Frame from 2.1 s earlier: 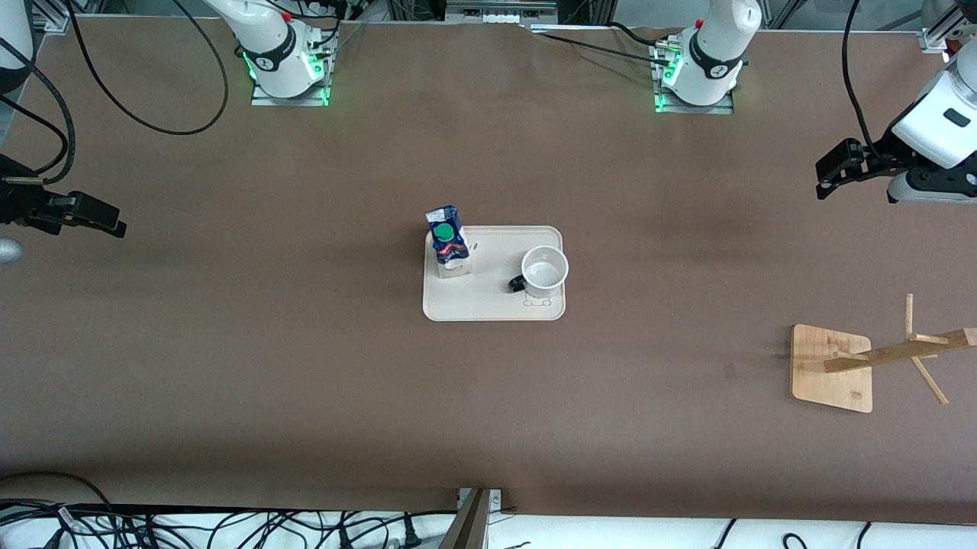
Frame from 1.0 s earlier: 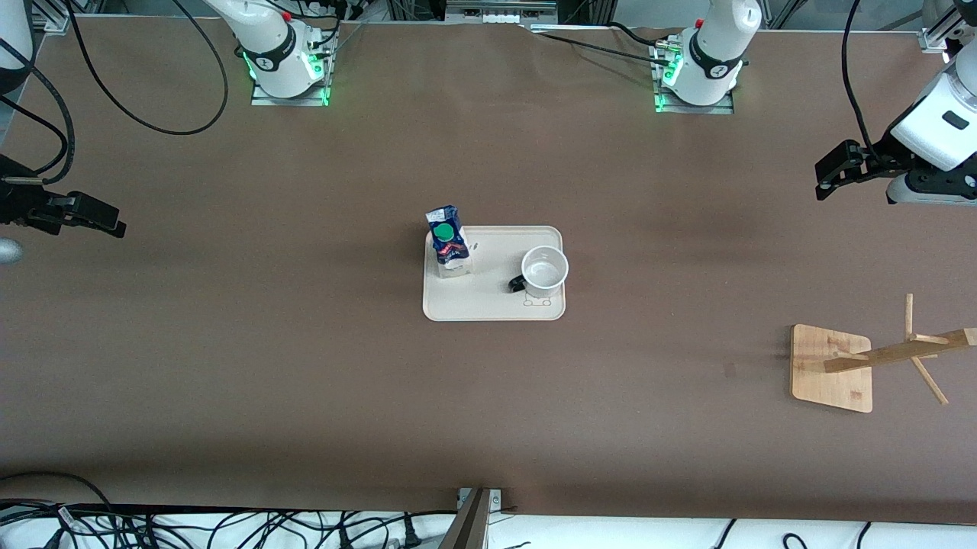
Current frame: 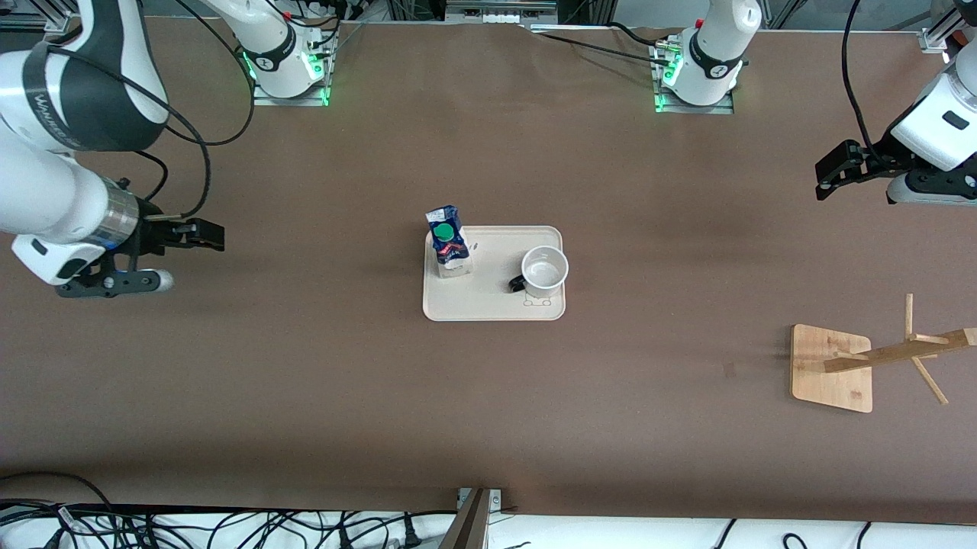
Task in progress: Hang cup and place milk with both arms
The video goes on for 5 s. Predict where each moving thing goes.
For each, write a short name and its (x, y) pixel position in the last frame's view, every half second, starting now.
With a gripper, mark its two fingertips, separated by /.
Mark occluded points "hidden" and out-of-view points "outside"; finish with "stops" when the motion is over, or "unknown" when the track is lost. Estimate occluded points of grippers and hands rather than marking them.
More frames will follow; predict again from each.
robot's right gripper: (166, 249)/(220, 245) (242, 247)/(294, 235) (283, 245)/(335, 249) (354, 236)/(402, 227) (374, 240)/(422, 227) (412, 240)/(456, 224) (418, 244)/(462, 229) (420, 250)/(462, 235) (421, 250)/(463, 235) (428, 242)/(470, 230) (432, 240)/(463, 230)

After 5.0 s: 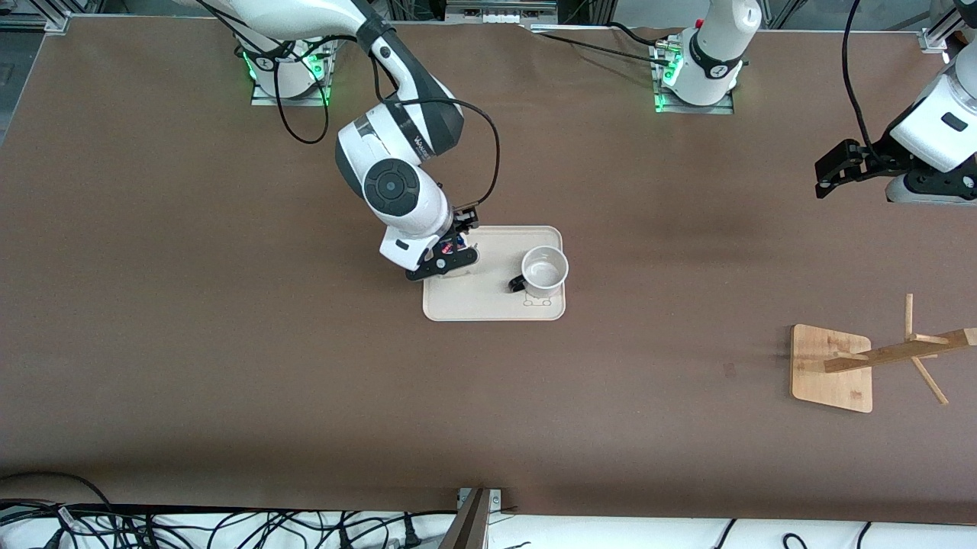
blue and white milk carton: (449, 241) (449, 246) (449, 250) (441, 244) (399, 252) (306, 280) (263, 279) (249, 262) (241, 250) (244, 254) (244, 258)
white smiley mug: (544, 271) (544, 271) (544, 271) (544, 271) (544, 271) (544, 271) (544, 271) (544, 271) (544, 273) (549, 277) (583, 281)
robot's left gripper: (820, 193)/(884, 196) (820, 193)/(884, 196) (820, 193)/(884, 196) (819, 190)/(883, 194) (776, 168)/(837, 176) (678, 172)/(732, 192) (550, 200)/(585, 229) (528, 233)/(553, 265) (533, 240)/(548, 264) (532, 257)/(533, 259) (563, 259)/(565, 261)
robot's right gripper: (431, 240)/(464, 230) (434, 239)/(460, 232) (436, 238)/(457, 232) (434, 228)/(455, 222) (383, 220)/(407, 218) (286, 251)/(310, 254) (241, 254)/(265, 251) (212, 241)/(235, 237) (220, 236)/(241, 233) (230, 245)/(250, 241) (228, 250)/(261, 244)

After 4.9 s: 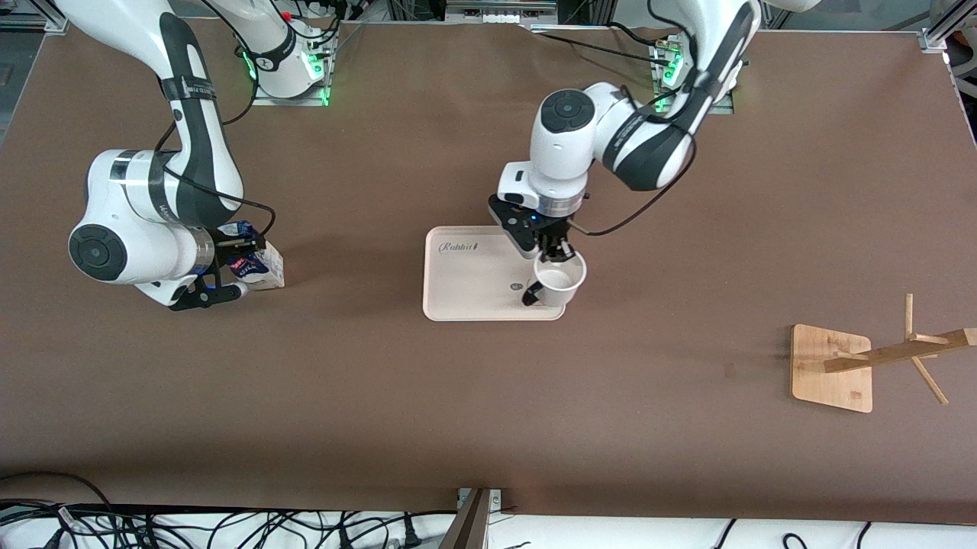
white smiley mug: (557, 279) (672, 287) (787, 294) (867, 301) (890, 306) (911, 312) (908, 336) (904, 361) (893, 341) stops
robot's left gripper: (543, 257)/(544, 259) (683, 275)/(686, 277) (793, 282)/(797, 283) (864, 282)/(868, 282) (875, 294)/(879, 294) (897, 295)/(901, 296) (894, 297)/(902, 298) (871, 295)/(914, 301) (820, 271)/(877, 275) (785, 236)/(848, 244) (798, 231)/(861, 237)
robot's right gripper: (232, 250)/(258, 245) (217, 249)/(260, 240) (163, 231)/(211, 223) (93, 230)/(147, 223) (72, 234)/(130, 232) (52, 235)/(111, 235) (33, 243)/(99, 239) (79, 234)/(136, 241) (111, 234)/(168, 236) (104, 232)/(163, 232) (48, 225)/(107, 232)

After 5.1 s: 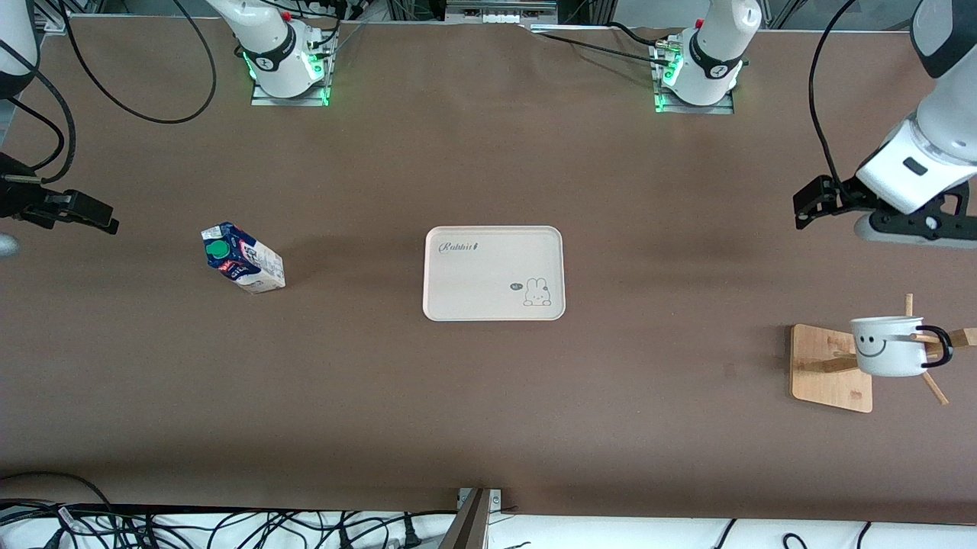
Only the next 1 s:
robot's left gripper: (800, 225)/(863, 230) (811, 212)/(870, 209) (807, 208)/(866, 207)
robot's right gripper: (54, 224)/(112, 229) (50, 217)/(109, 223) (63, 201)/(123, 207)

